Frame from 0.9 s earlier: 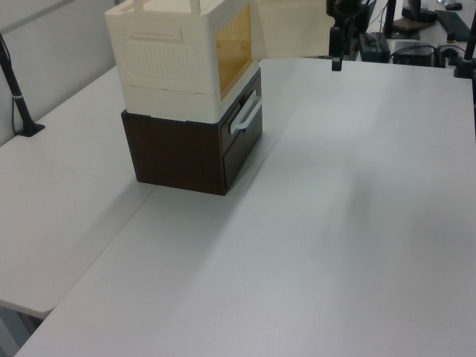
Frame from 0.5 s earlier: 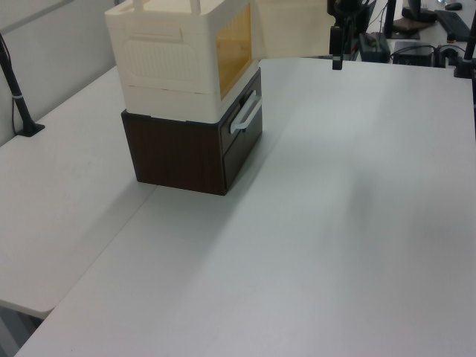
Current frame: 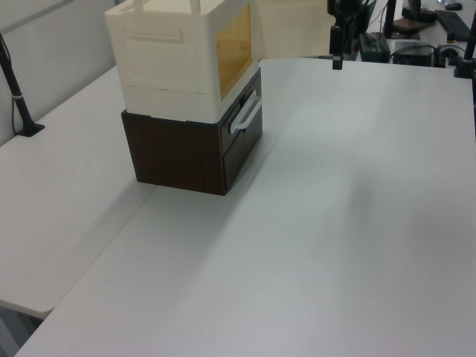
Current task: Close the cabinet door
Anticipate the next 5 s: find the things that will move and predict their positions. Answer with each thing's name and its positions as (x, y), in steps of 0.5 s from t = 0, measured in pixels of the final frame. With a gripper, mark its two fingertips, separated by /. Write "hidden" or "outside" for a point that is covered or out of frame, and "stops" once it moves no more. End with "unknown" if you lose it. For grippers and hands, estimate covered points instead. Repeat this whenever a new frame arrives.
cream cabinet door with orange handle: (304, 25) (304, 25) (304, 25) (304, 25) (304, 25) (304, 25) (304, 25) (298, 28) (261, 40) (237, 48) (237, 48)
gripper: (346, 54)/(338, 69) (344, 61)/(340, 70) (342, 66)/(342, 66) (341, 40)/(341, 40) outside outside outside (330, 4)/(330, 4) (296, 9)/(296, 9) (282, 19)/(282, 19) (266, 29)/(266, 29)

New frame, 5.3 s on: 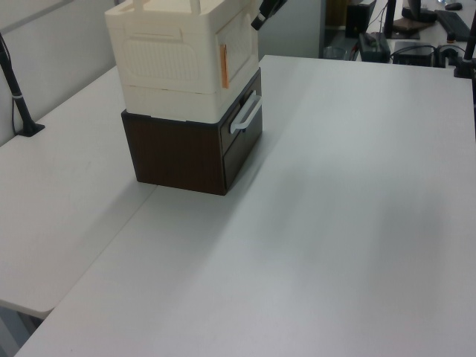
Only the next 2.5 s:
gripper: (254, 28)/(254, 28) (246, 28)/(246, 28) (243, 24)/(243, 24) (275, 53)/(275, 53) (324, 62)/(324, 63) (344, 54)/(341, 64)

